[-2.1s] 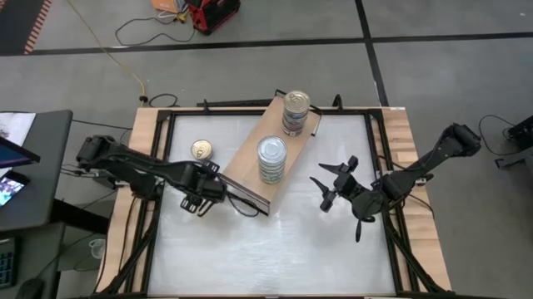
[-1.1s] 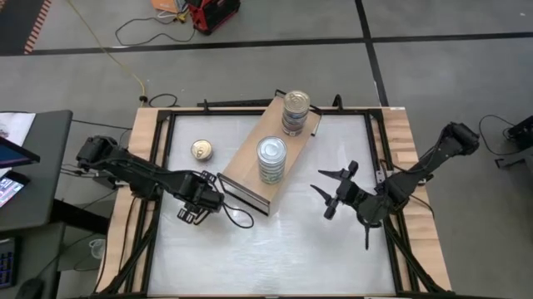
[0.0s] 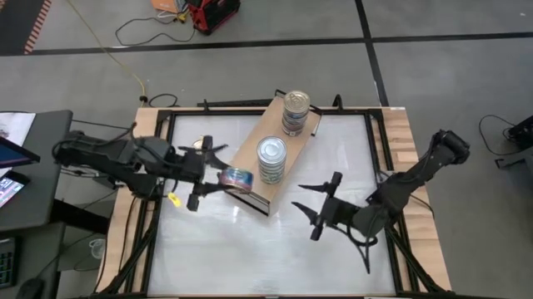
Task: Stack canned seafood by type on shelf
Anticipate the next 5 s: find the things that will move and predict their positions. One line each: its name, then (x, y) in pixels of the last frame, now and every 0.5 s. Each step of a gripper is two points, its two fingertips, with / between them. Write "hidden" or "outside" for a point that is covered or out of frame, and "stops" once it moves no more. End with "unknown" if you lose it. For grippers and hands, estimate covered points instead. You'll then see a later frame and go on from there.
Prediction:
seafood can with gold lid: (236, 180) (254, 110) (272, 91) (259, 67) (273, 91) (276, 83) (277, 86) (278, 83) (280, 80) stops
robot's left gripper: (238, 171)/(235, 185) (253, 103)/(252, 116) (269, 80)/(270, 93) (257, 59)/(257, 67) (271, 86)/(272, 89) (275, 82)/(274, 83) (275, 84)/(275, 84) (276, 81)/(276, 81) (277, 78)/(276, 77) (281, 76)/(280, 78) (282, 72)/(280, 75)
robot's right gripper: (293, 201)/(299, 184) (312, 144)/(321, 130) (318, 119)/(329, 106) (322, 98)/(330, 92) (321, 95)/(327, 92) (322, 93)/(329, 92) (319, 87)/(326, 85) (323, 77)/(329, 74) (313, 75)/(317, 72) (295, 87)/(299, 82) (293, 89)/(297, 80)

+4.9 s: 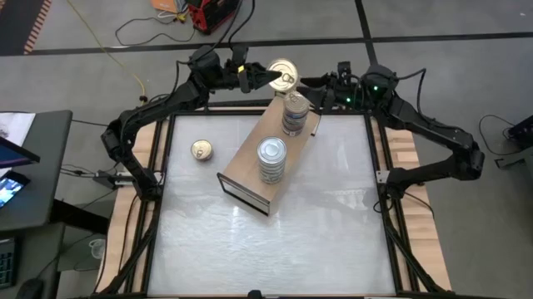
seafood can with gold lid: (282, 76) (286, 85) (285, 87) (289, 90) (294, 93) (297, 96) stops
robot's left gripper: (281, 71)/(280, 74) (284, 81)/(283, 83) (284, 84)/(283, 86) (279, 75)/(278, 79) (268, 63)/(265, 72) (269, 67)/(266, 75) (268, 72)/(268, 79) (268, 74)/(268, 81) (265, 73)/(266, 81) (246, 78)/(253, 89) (241, 80)/(247, 92)
robot's right gripper: (295, 91)/(299, 82) (287, 82)/(290, 76) (288, 79)/(290, 76) (288, 79)/(290, 76) (303, 82)/(306, 82) (299, 86)/(302, 88) (299, 88)/(303, 89) (298, 90)/(302, 91) (297, 94)/(303, 95) (301, 96)/(307, 96) (303, 98)/(310, 99)

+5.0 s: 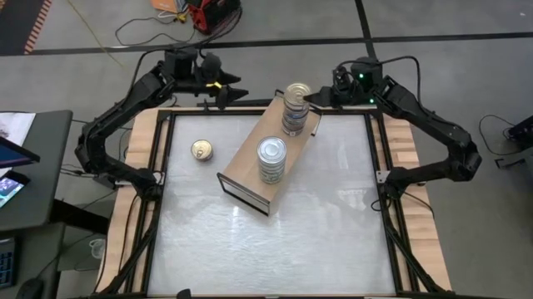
seafood can with gold lid: (202, 150) (202, 150) (202, 150) (202, 150) (194, 165) (193, 167) (193, 167) (199, 176) (203, 182) stops
robot's left gripper: (241, 80)/(247, 92) (227, 104)/(232, 116) (202, 130)/(212, 138) (199, 132)/(209, 137) (197, 151)/(207, 156) (187, 151)/(198, 156) (178, 146)/(190, 151) (182, 169)/(192, 175) (180, 171)/(190, 178) (193, 180)/(195, 193) (200, 186)/(203, 199)
robot's right gripper: (303, 98)/(310, 99) (327, 90)/(334, 88) (331, 85)/(340, 82) (327, 88)/(335, 83) (324, 93)/(331, 89) (323, 92)/(330, 87) (322, 94)/(327, 88) (321, 97)/(326, 91) (321, 97)/(326, 90) (312, 97)/(320, 93) (314, 109)/(320, 100)

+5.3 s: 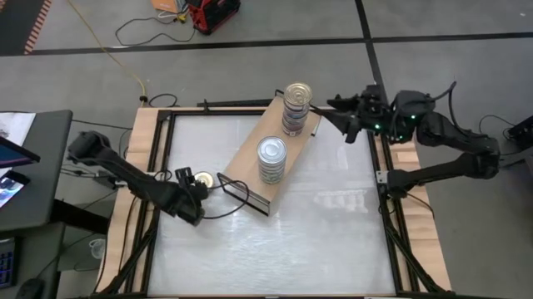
seafood can with gold lid: (203, 182) (203, 182) (203, 185) (204, 190) (205, 194) (207, 200) (208, 201) (208, 207) (210, 214) (210, 213) (210, 209)
robot's left gripper: (198, 182)/(201, 194) (200, 186)/(201, 192) (203, 197)/(203, 202) (204, 200)/(204, 205) (206, 207)/(206, 207) (208, 214)/(208, 214) (209, 216)/(209, 216) (211, 222)/(211, 222) (211, 228)/(211, 228) (205, 226)/(206, 233) (209, 205)/(211, 223)
robot's right gripper: (320, 112)/(326, 101) (321, 113)/(326, 104) (321, 115)/(326, 106) (321, 117)/(325, 108) (321, 117)/(326, 108) (321, 119)/(325, 109) (320, 123)/(324, 113) (320, 123)/(324, 113) (320, 123)/(324, 112) (321, 126)/(324, 114) (321, 133)/(324, 119)

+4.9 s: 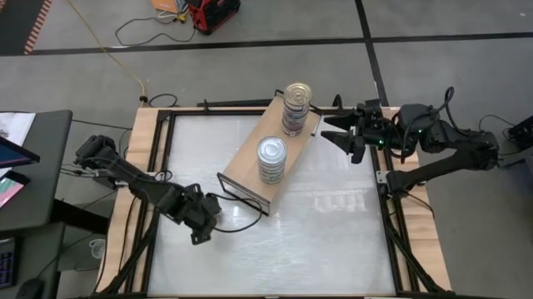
seafood can with gold lid: (210, 208) (211, 211) (212, 215) (218, 227) (233, 190) (250, 142) (266, 109) (279, 98) (292, 88) (296, 86) (297, 87)
robot's left gripper: (206, 208)/(209, 226) (210, 203)/(212, 220) (210, 214)/(211, 223) (213, 222)/(212, 231) (231, 192)/(228, 196) (237, 130)/(233, 131) (263, 94)/(261, 91) (277, 77)/(276, 73) (287, 84)/(287, 80) (288, 87)/(290, 83) (290, 88)/(292, 84)
robot's right gripper: (321, 133)/(324, 119) (321, 132)/(323, 119) (321, 131)/(324, 119) (325, 135)/(327, 120) (323, 135)/(326, 121) (327, 121)/(331, 109) (327, 115)/(333, 106) (320, 91)/(330, 86) (320, 80)/(329, 76) (317, 79)/(325, 75) (316, 74)/(324, 70)

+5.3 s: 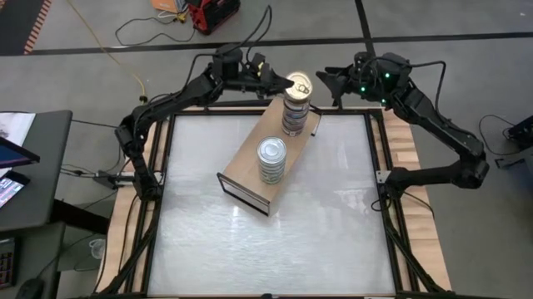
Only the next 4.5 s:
robot's left gripper: (290, 87)/(292, 83) (289, 89)/(292, 85) (290, 93)/(291, 89) (288, 91)/(288, 88) (287, 94)/(287, 91) (286, 95)/(284, 93) (282, 94)/(280, 91) (281, 96)/(280, 93) (281, 97)/(280, 94) (275, 80)/(273, 82)
robot's right gripper: (316, 73)/(324, 69) (316, 73)/(324, 68) (316, 73)/(324, 68) (313, 77)/(320, 70) (301, 87)/(308, 79) (303, 89)/(311, 80) (304, 89)/(311, 81) (304, 90)/(312, 81) (305, 88)/(313, 78) (308, 80)/(316, 70)

